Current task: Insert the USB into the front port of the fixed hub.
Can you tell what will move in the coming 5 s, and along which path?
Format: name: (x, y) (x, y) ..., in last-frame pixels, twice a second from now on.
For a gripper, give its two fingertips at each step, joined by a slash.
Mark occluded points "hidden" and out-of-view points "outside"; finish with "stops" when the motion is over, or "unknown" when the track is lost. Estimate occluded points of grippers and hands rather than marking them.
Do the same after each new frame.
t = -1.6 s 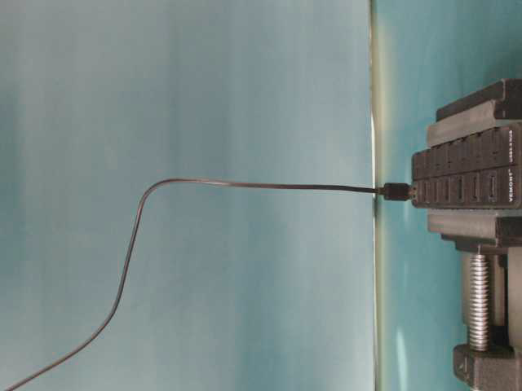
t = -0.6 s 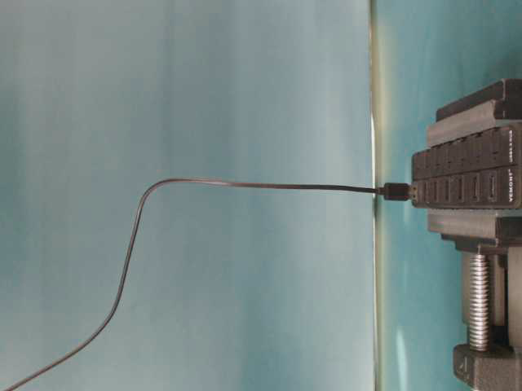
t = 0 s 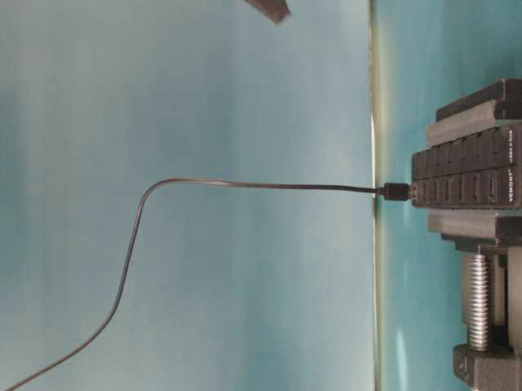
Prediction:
robot's right gripper: (276, 11)/(276, 11) (318, 98)/(318, 98) (368, 144)/(368, 144) (372, 167)/(372, 167) (379, 166)/(379, 166) (389, 171)/(367, 165) (398, 191)/(369, 181) (397, 205)/(370, 194) (392, 203)/(375, 196) (388, 203)/(383, 201) (389, 204)/(384, 202)

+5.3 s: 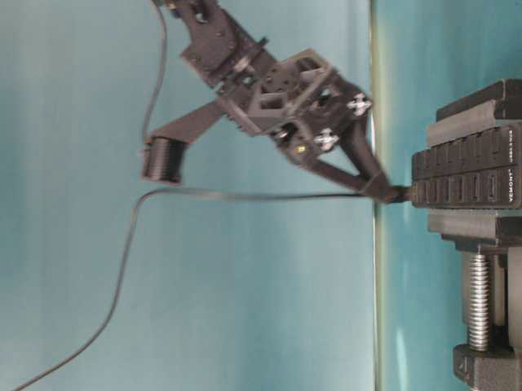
black USB plug: (396, 194) (366, 192) (347, 194) (347, 194) (375, 188) (417, 187) (446, 188) (455, 189) (462, 186) (463, 183) (463, 180)
robot's right gripper: (385, 206)/(381, 205) (340, 203)/(336, 202) (322, 205)/(319, 204) (324, 208)/(321, 208) (356, 191)/(353, 191) (418, 193)/(413, 193) (424, 208)/(419, 208) (441, 206)/(435, 206) (450, 198)/(444, 198) (458, 193)/(451, 193) (455, 187)/(448, 187)

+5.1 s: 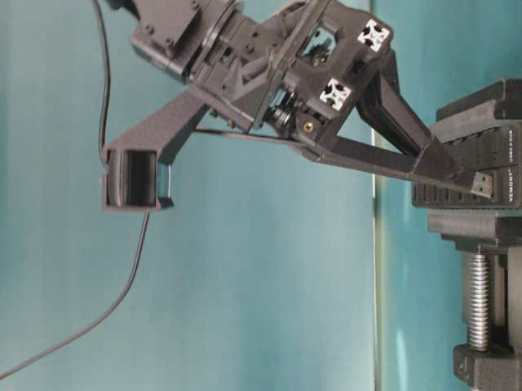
black USB plug: (463, 179) (463, 188) (464, 189) (471, 188) stops
robot's right gripper: (451, 187)/(445, 188) (459, 208)/(452, 207) (464, 210)/(457, 210) (483, 197)/(476, 197) (492, 196)/(484, 196) (486, 196)/(445, 194) (440, 191)/(405, 190) (441, 191)/(406, 190) (448, 190)/(411, 190) (451, 180)/(413, 183) (442, 187)/(406, 189)

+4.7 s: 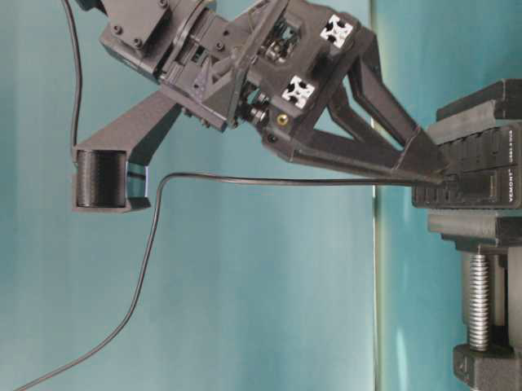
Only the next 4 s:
robot's right gripper: (446, 182)/(409, 185) (444, 184)/(408, 187) (391, 164)/(365, 170) (358, 126)/(339, 140) (330, 105)/(319, 121) (311, 99)/(306, 116) (305, 101)/(301, 118) (313, 103)/(307, 120) (314, 117)/(308, 131)

